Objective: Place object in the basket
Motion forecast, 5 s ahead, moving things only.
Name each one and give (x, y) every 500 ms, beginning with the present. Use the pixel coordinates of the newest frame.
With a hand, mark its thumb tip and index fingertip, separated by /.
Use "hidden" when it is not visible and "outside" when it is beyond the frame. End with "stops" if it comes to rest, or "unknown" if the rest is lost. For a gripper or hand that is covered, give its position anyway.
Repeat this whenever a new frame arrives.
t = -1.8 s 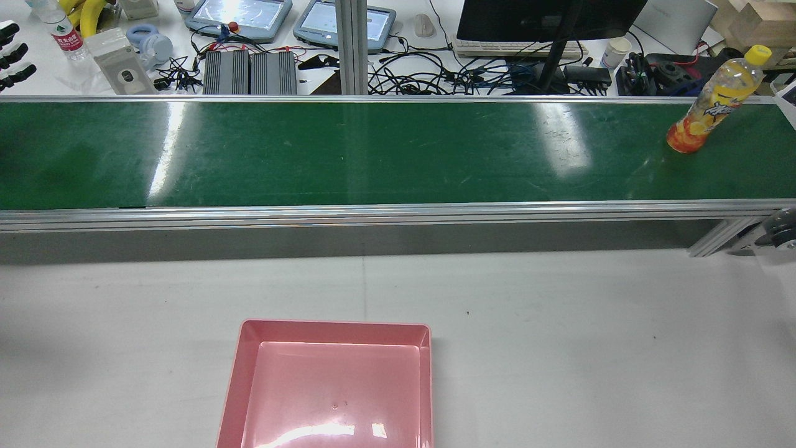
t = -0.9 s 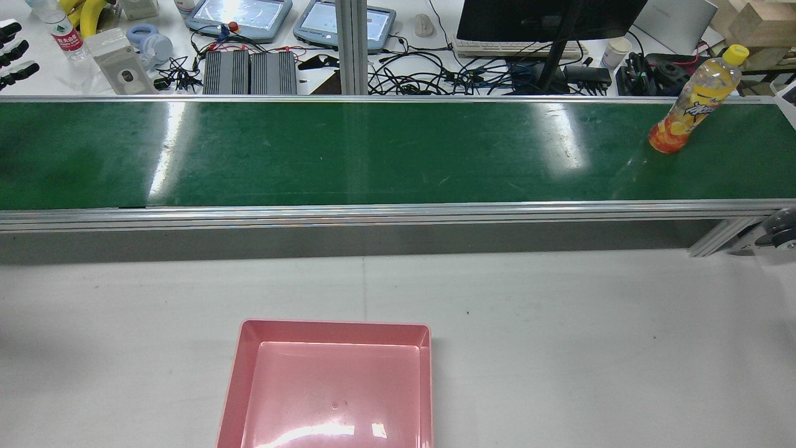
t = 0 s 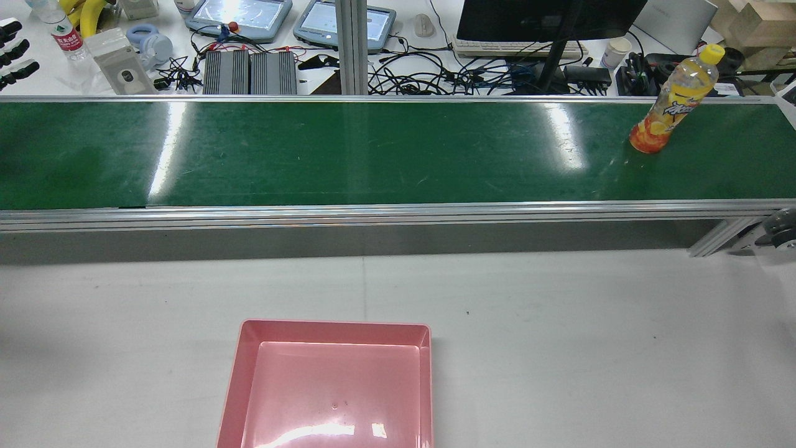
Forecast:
orange drink bottle with yellow cap: (675, 101) (664, 101) (651, 101) (637, 101) (624, 101) (611, 101) (599, 100) (587, 100) (574, 100) (561, 100) (548, 100)

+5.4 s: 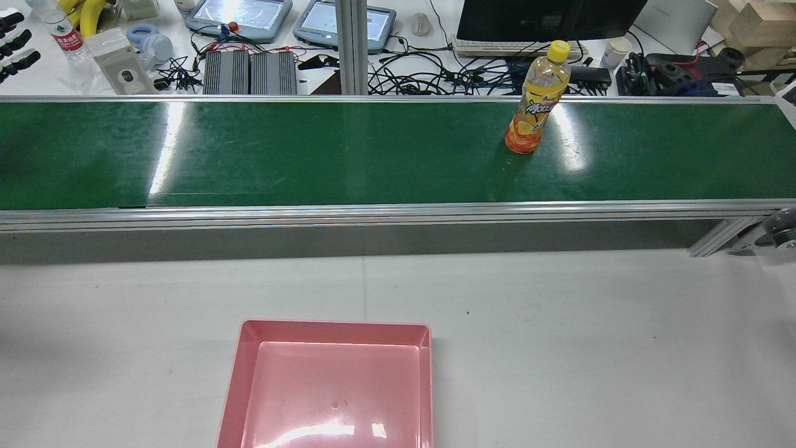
orange drink bottle with yellow cap: (537, 100) (525, 100) (512, 100) (499, 100) (486, 100) (474, 99) (461, 98) (447, 98) (434, 98) (421, 98) (407, 98)

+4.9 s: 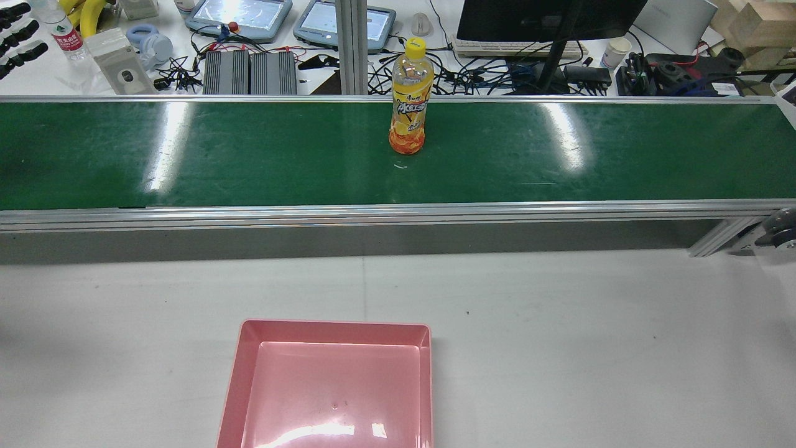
orange drink bottle with yellow cap: (410, 98) (397, 98) (383, 98) (370, 98) (357, 98) (343, 98) (330, 97) (315, 97) (300, 97) (286, 97) (272, 97)
left robot hand: (0, 101)/(30, 6) (0, 109)/(41, 17) (0, 108)/(43, 20) (0, 110)/(42, 21) (0, 113)/(42, 21) (2, 118)/(46, 24) (21, 121)/(69, 23) (64, 110)/(110, 15) (102, 113)/(142, 16) (135, 127)/(166, 31) (159, 132)/(186, 42)

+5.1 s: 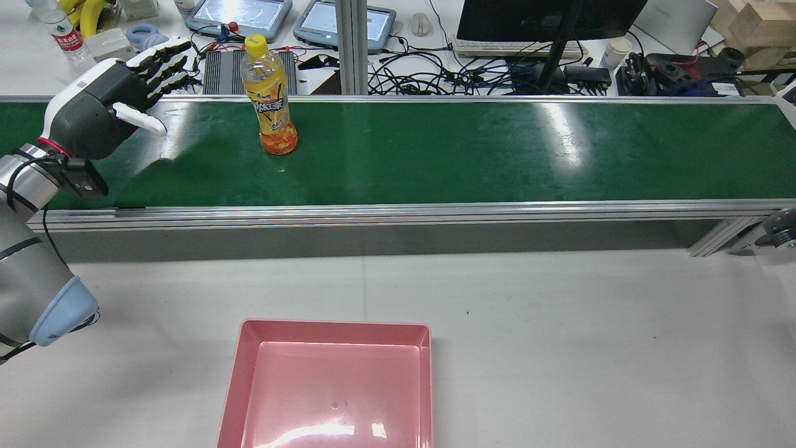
orange drink bottle with yellow cap: (269, 97) (254, 96) (240, 96) (227, 96) (216, 96) (222, 91) (230, 86) (256, 117) (294, 187) (297, 250) (292, 301)
left robot hand: (165, 132)/(192, 44) (181, 135)/(207, 48) (199, 134)/(221, 49) (214, 125)/(237, 43) (225, 117)/(250, 46) (233, 108)/(254, 59) (241, 100)/(258, 73) (264, 136)/(288, 108) (297, 212)/(328, 180) (297, 283)/(335, 244) (290, 338)/(333, 293)

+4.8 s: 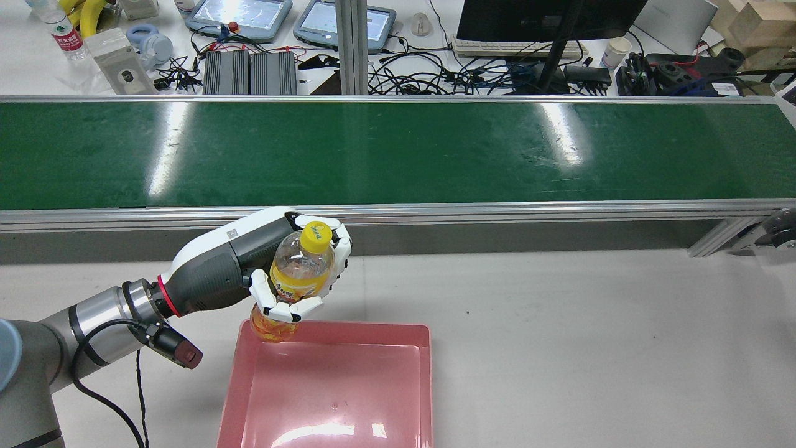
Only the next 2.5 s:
orange drink bottle with yellow cap: (294, 281) (290, 321) (284, 336) (319, 372) (360, 367) (354, 370)
left robot hand: (292, 317)/(333, 275) (287, 360)/(333, 313) (279, 376)/(338, 324) (240, 432)/(323, 327) (248, 438)/(349, 310) (261, 437)/(361, 292)

